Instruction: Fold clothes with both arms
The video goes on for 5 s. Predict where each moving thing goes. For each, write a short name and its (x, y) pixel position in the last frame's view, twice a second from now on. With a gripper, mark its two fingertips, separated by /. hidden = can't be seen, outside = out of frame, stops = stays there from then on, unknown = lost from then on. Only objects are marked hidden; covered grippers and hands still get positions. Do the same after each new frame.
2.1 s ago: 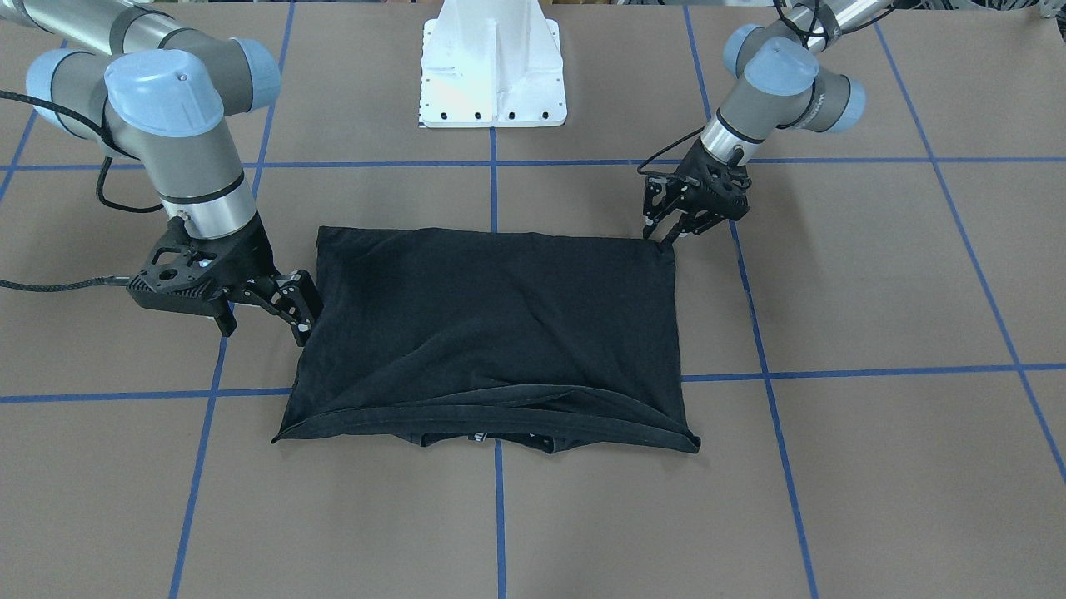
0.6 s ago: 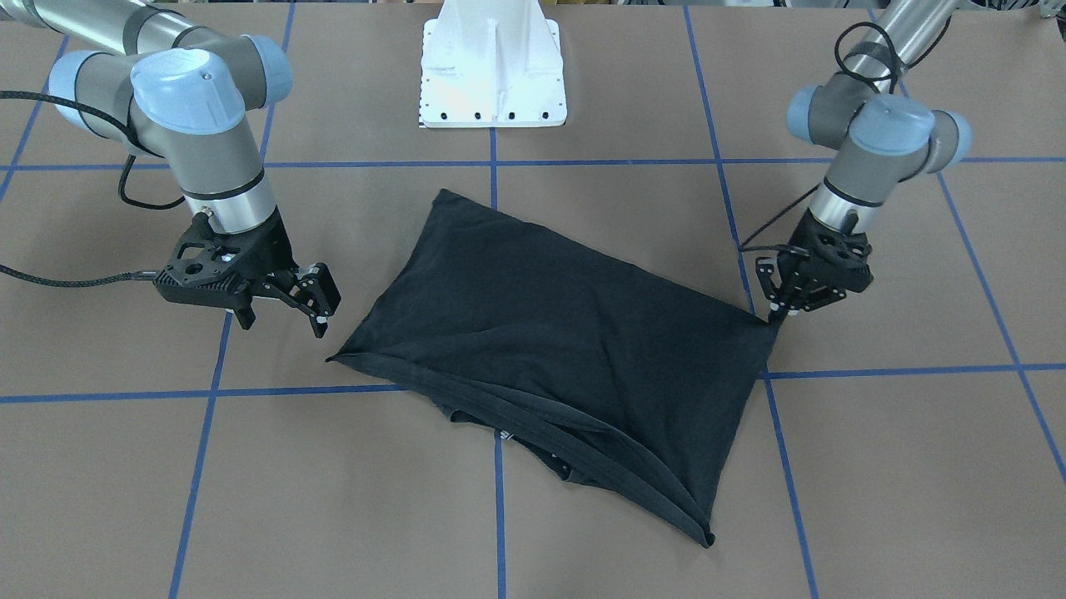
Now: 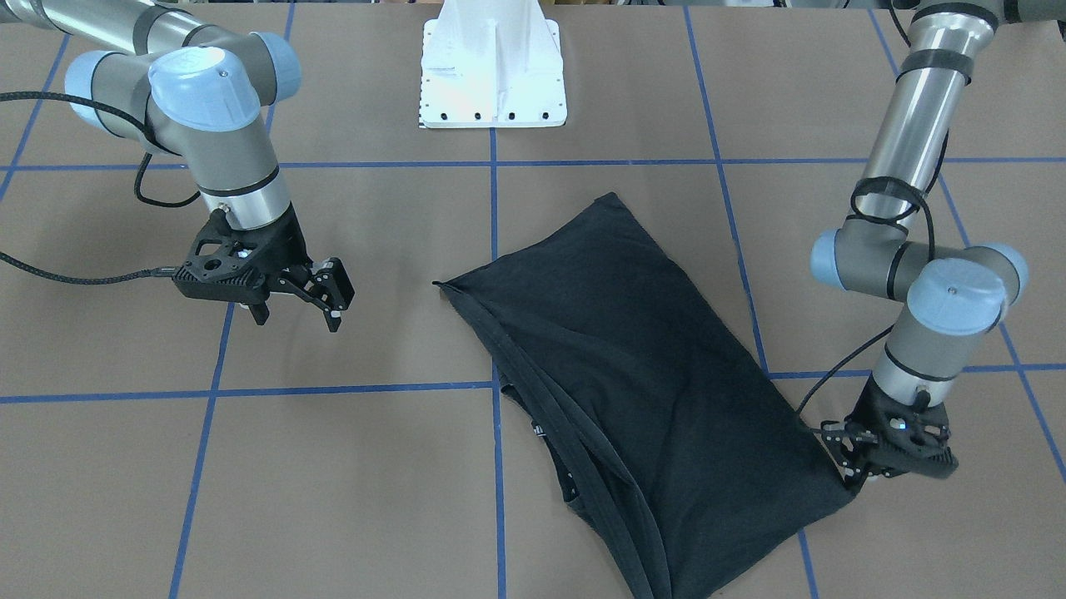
black T-shirt: (646, 401) (652, 404) (658, 408) (661, 409) (661, 409) (661, 409) (661, 409) (658, 408) (651, 404) (599, 375) (591, 370)
robot's left gripper: (850, 484)/(849, 484) (862, 525)/(860, 524) (882, 485)/(825, 461) (893, 474)/(824, 446) (895, 469)/(826, 441) stops
robot's right gripper: (334, 327)/(268, 321) (354, 322)/(289, 318) (440, 351)/(377, 343) (519, 376)/(461, 361) (534, 380)/(484, 367) (548, 383)/(505, 371) (548, 379)/(508, 370) (533, 379)/(529, 378) (520, 360)/(517, 360) (481, 298)/(478, 298) (477, 284)/(473, 284)

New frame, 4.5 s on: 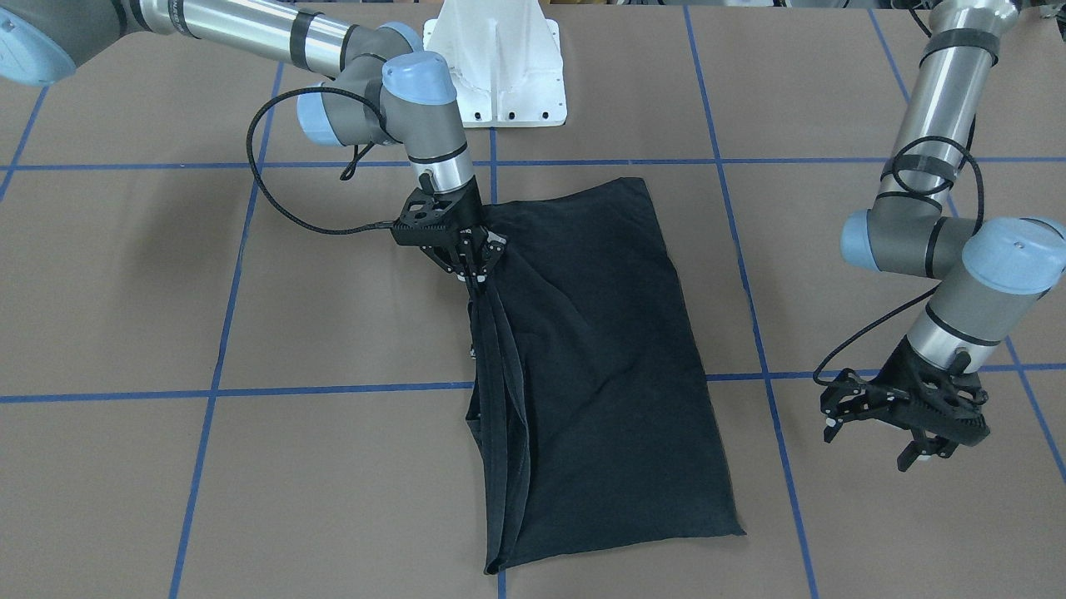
robot's right gripper: (480, 294)/(477, 294) (476, 285)/(472, 285) (495, 309)/(447, 305) (535, 372)/(473, 360) (529, 392)/(468, 379) (525, 382)/(486, 376) (513, 376)/(510, 375) (521, 375)/(505, 373) stops

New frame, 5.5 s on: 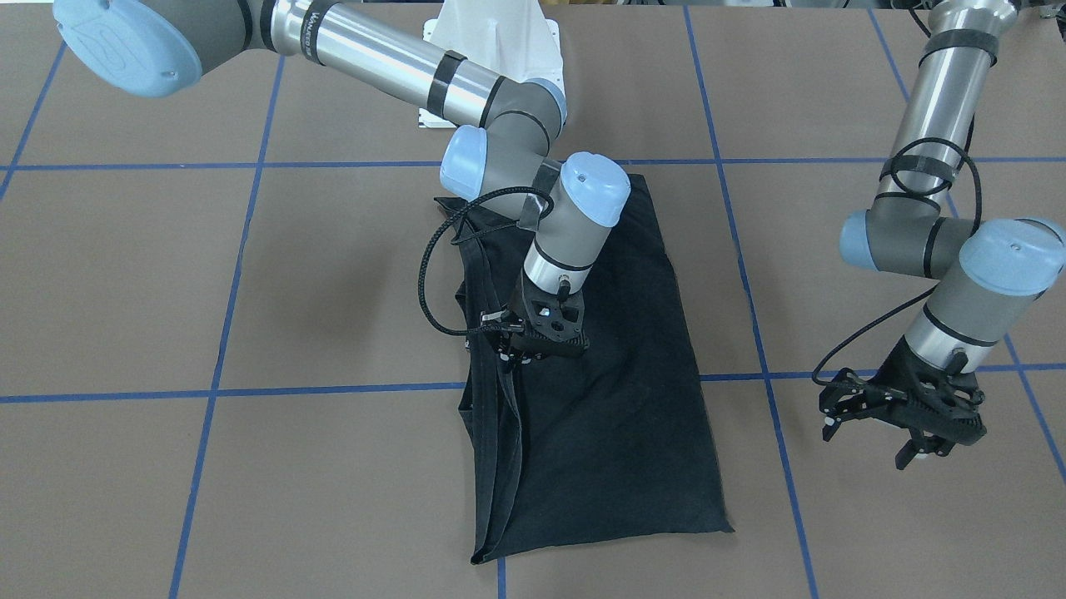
robot's left gripper: (894, 464)/(826, 438) (894, 464)/(826, 438) (892, 464)/(825, 437) (892, 464)/(825, 437) (893, 461)/(826, 435) (893, 461)/(826, 434) (893, 461)/(826, 434) (892, 460)/(826, 434) (891, 459)/(825, 433) (885, 450)/(820, 427) (799, 377)/(745, 359)
robot's right gripper: (513, 370)/(503, 369) (505, 367)/(504, 367) (481, 370)/(480, 370) (455, 368)/(451, 368) (493, 355)/(446, 351) (518, 308)/(461, 299) (505, 290)/(451, 279) (487, 290)/(433, 278) (427, 272)/(371, 262) (427, 252)/(366, 245) (464, 220)/(402, 211)

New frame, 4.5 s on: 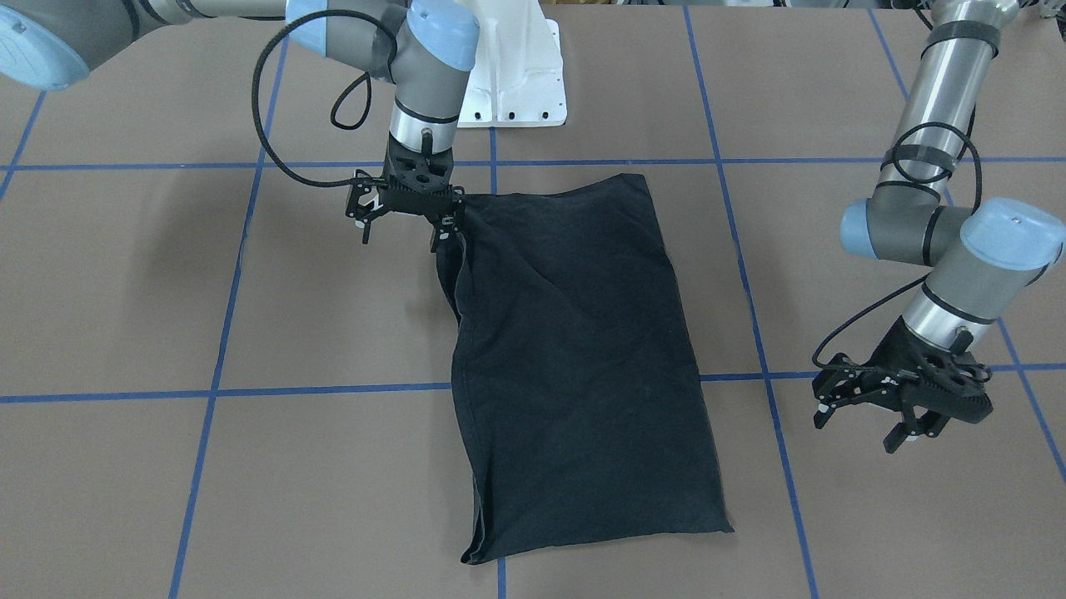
robot's left gripper: (882, 448)/(817, 425) (789, 367)/(735, 350) (700, 266)/(656, 251) (668, 213)/(627, 200) (652, 202)/(618, 192) (632, 200)/(630, 199) stops
robot's right gripper: (430, 249)/(368, 241) (468, 219)/(407, 210) (484, 207)/(429, 202) (483, 204)/(428, 200) (482, 205)/(427, 200) (484, 203)/(429, 199) (494, 195)/(443, 189) (503, 214)/(461, 201) (508, 236)/(470, 221) (513, 245)/(482, 233) (518, 249)/(487, 237)

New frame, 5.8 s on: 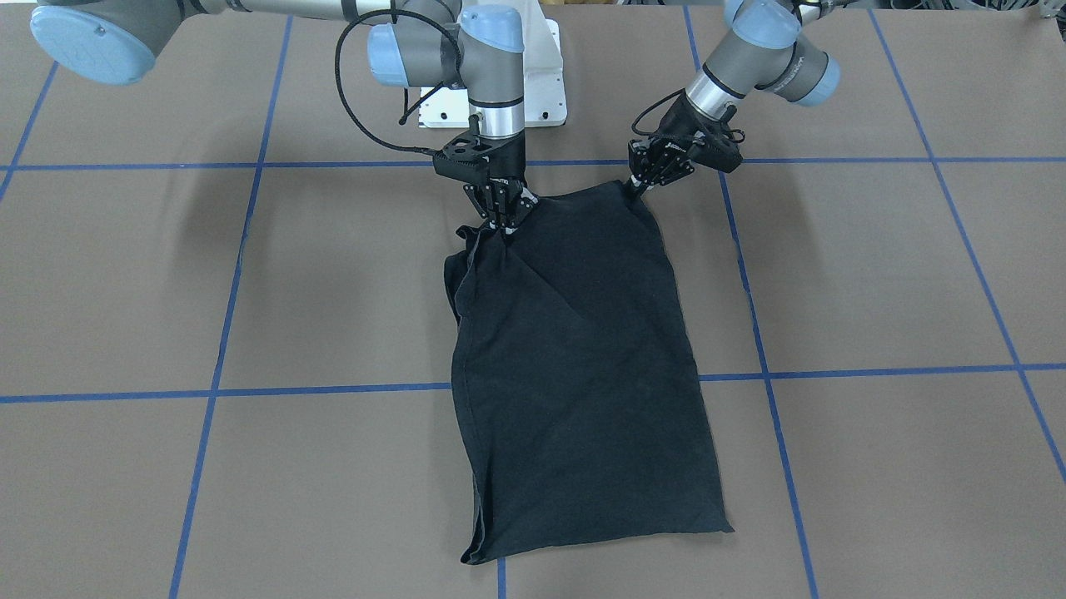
black T-shirt: (581, 373) (550, 307) (518, 241) (503, 224) (493, 219) (494, 235) (495, 255) (496, 274) (496, 290) (494, 297) (492, 299)
robot's left gripper: (629, 199)/(628, 199) (618, 172)/(618, 172) (602, 96)/(602, 96) (586, 55)/(585, 55) (576, 106)/(575, 106) (584, 162)/(583, 162) (599, 219)/(598, 219) (599, 277)/(599, 277) (607, 295)/(606, 295) (617, 298)/(597, 298) (671, 303)/(608, 289)
robot's right gripper: (507, 246)/(502, 244) (502, 230)/(499, 229) (467, 127)/(464, 126) (453, 73)/(450, 73) (442, 105)/(438, 105) (444, 153)/(441, 153) (443, 199)/(440, 198) (457, 256)/(454, 255) (458, 293)/(455, 292) (459, 319)/(437, 311) (501, 309)/(442, 293)

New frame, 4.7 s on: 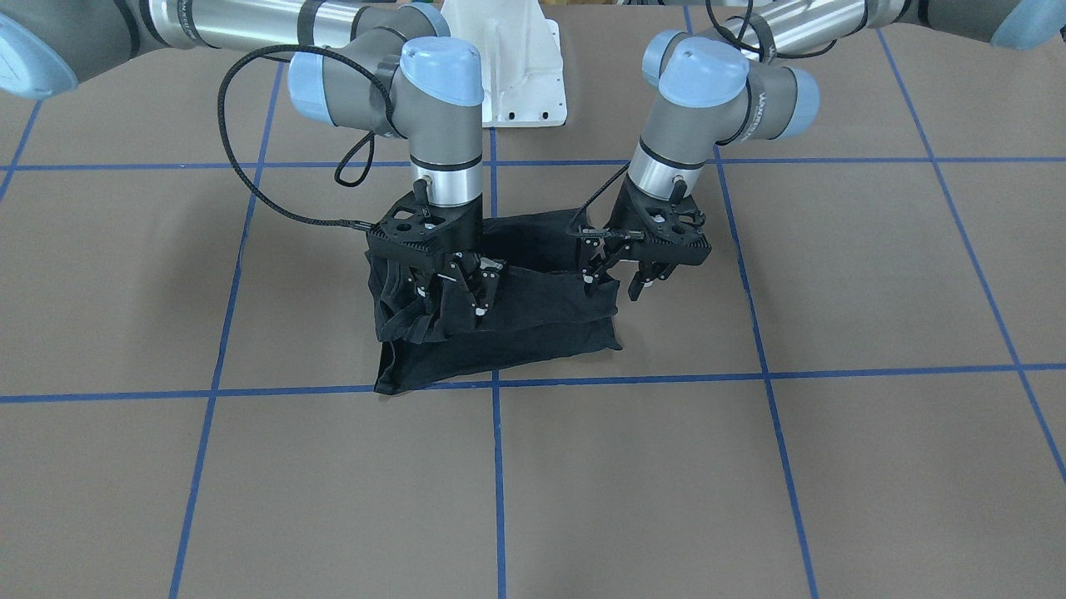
robot's left gripper: (628, 299)/(591, 295) (691, 307)/(627, 290) (703, 310)/(639, 291) (702, 308)/(639, 289) (701, 304)/(637, 285) (701, 304)/(637, 284) (723, 298)/(659, 279) (859, 297)/(786, 276) (1026, 275)/(945, 254) outside outside
robot's right gripper: (473, 325)/(437, 313) (517, 284)/(456, 271) (515, 244)/(479, 237) (487, 265)/(487, 265) (490, 361)/(490, 361) (490, 427)/(490, 427) (475, 410)/(455, 406) (326, 335)/(259, 334) (108, 277)/(25, 284) outside outside

